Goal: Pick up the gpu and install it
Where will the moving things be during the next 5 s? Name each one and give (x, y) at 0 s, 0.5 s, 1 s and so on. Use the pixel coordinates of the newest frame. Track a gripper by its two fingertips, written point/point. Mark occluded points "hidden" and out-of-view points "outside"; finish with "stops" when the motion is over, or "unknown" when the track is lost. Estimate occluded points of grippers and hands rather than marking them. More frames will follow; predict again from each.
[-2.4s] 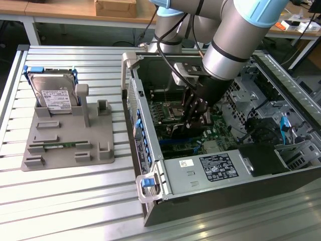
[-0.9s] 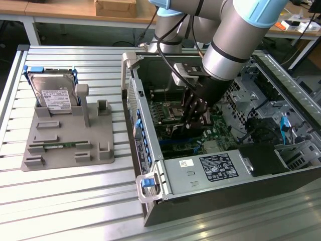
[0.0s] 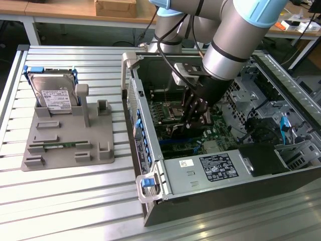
gripper: (183, 126)/(185, 131) (183, 126)/(185, 131) (183, 127)/(185, 132) (183, 127)/(185, 132) (183, 127)/(185, 132) (183, 127)/(185, 132) (183, 128)/(185, 133) (183, 128)/(185, 133) (182, 126)/(186, 136) (183, 121)/(188, 132) (186, 113)/(188, 117)

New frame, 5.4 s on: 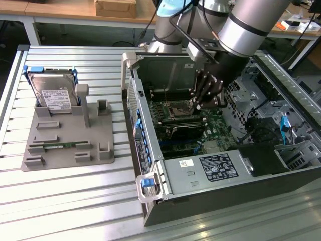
gripper: (194, 113)/(194, 114) (201, 113)/(201, 113) (207, 113)/(207, 113) (208, 112)/(208, 112) (206, 112)/(206, 112) (194, 114)/(194, 114) (182, 120)/(182, 120) (177, 123)/(177, 123) (176, 124)/(176, 124) (175, 124)/(175, 125) (174, 126)/(174, 126)

